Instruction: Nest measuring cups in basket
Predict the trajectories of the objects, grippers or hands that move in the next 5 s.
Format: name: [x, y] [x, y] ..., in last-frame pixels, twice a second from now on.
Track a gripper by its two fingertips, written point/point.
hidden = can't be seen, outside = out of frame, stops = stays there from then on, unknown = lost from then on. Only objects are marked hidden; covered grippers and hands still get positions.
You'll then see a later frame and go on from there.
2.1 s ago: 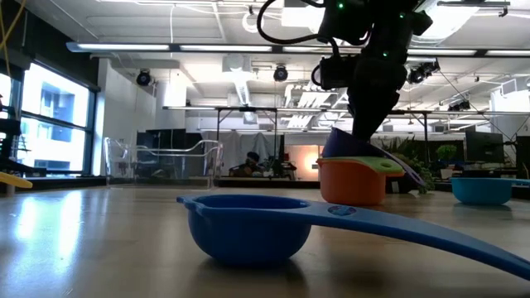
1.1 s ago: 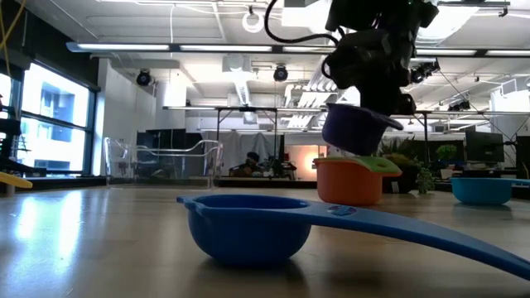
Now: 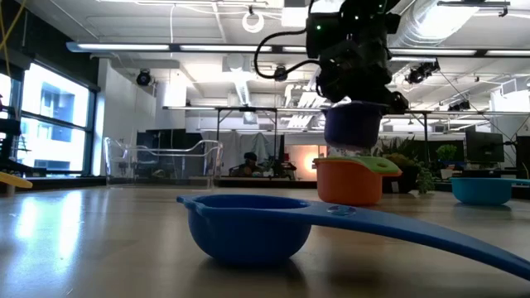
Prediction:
purple measuring cup: [354, 123] [349, 136] [350, 152] [350, 168] [350, 172] stops
robot's right gripper: [366, 132]/[366, 133] [363, 147]/[363, 147] [361, 151]/[362, 151] [351, 149]/[357, 153] [336, 117]/[342, 122] [328, 97]/[337, 104] [319, 128]/[333, 134] [327, 164]/[342, 167] [341, 166]/[354, 168] [272, 118]/[284, 128] [269, 66]/[276, 76]

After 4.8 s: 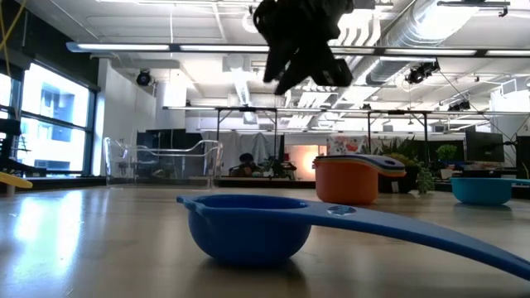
robot's left gripper: outside [58, 2]/outside outside outside outside outside outside outside outside outside outside
robot's right gripper: [269, 84]/[278, 94] [269, 49]/[274, 60] outside outside outside outside outside outside outside outside outside

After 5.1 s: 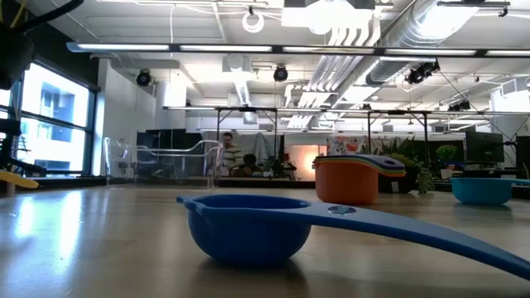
yellow measuring cup: [5, 180] [12, 156] [96, 153] [180, 150] [192, 160] [201, 175] [203, 178] [203, 179] [202, 182] stops
robot's left gripper: outside outside [133, 149]/[132, 149] [190, 151]/[190, 151] [216, 155]/[216, 154] [208, 173]/[208, 173] [209, 177]/[208, 177] [209, 177]/[208, 177] [213, 164]/[209, 163] [196, 130]/[193, 128] [168, 74]/[168, 70]
robot's right gripper: outside outside outside outside outside/[276, 8] [274, 3]/[278, 12] [275, 3]/[279, 13] [275, 1]/[278, 11] [275, 1]/[278, 11] outside/[277, 5] outside/[277, 5]

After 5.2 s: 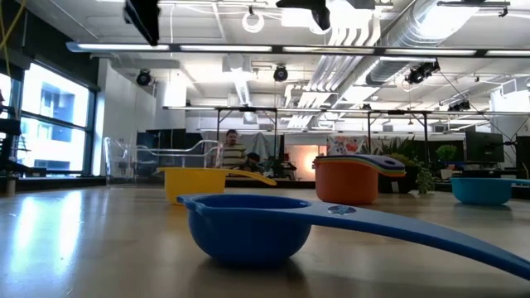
yellow measuring cup: [201, 184] [201, 184] [201, 184] [201, 184] [201, 184] [201, 184] [202, 183] [204, 182] [202, 173] [197, 138] [206, 102]
robot's left gripper: [155, 47]/[156, 42] [118, 11]/[119, 4] [114, 12]/[116, 5] [116, 13]/[118, 7] stops
robot's right gripper: outside/[276, 5] outside [219, 1]/[222, 18] [200, 85]/[205, 99] [195, 139]/[200, 149] [201, 162]/[207, 169] [203, 175]/[208, 181] [206, 179]/[209, 181] [211, 180]/[212, 181] [203, 142]/[204, 142] [217, 109]/[218, 110]

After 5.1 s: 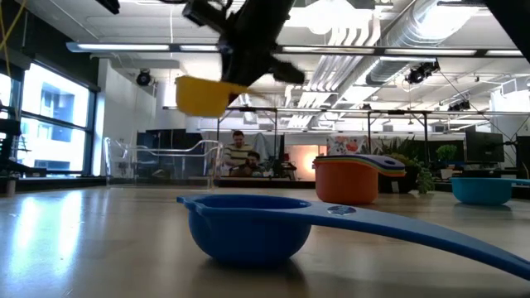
yellow measuring cup: [208, 95] [296, 58] [344, 74] [344, 124] [346, 135] [348, 142] [349, 149] [350, 154] [351, 158] [351, 163] [351, 166]
robot's right gripper: [224, 101]/[224, 102] [310, 59]/[311, 59] [361, 71]/[362, 71] [361, 120]/[361, 120] [365, 132]/[365, 132] [364, 135]/[365, 135] [367, 145]/[367, 145] [360, 145]/[373, 146] [356, 137]/[371, 137] [361, 87]/[375, 86] [383, 64]/[395, 64]

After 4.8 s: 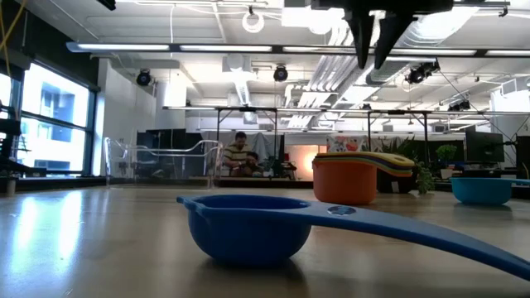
teal measuring cup: [485, 190] [485, 190] [485, 190] [485, 190] [485, 190] [485, 190] [485, 190] [467, 179] [436, 160] [394, 132] [344, 90]
robot's right gripper: [364, 68]/[376, 68] [438, 90]/[452, 90] [484, 129]/[499, 129] [481, 152]/[497, 153] [463, 157]/[475, 157] [465, 158]/[471, 159] [474, 174]/[479, 174] [480, 185]/[482, 184] [477, 179]/[477, 179] [402, 130]/[402, 130] [347, 89]/[347, 89]

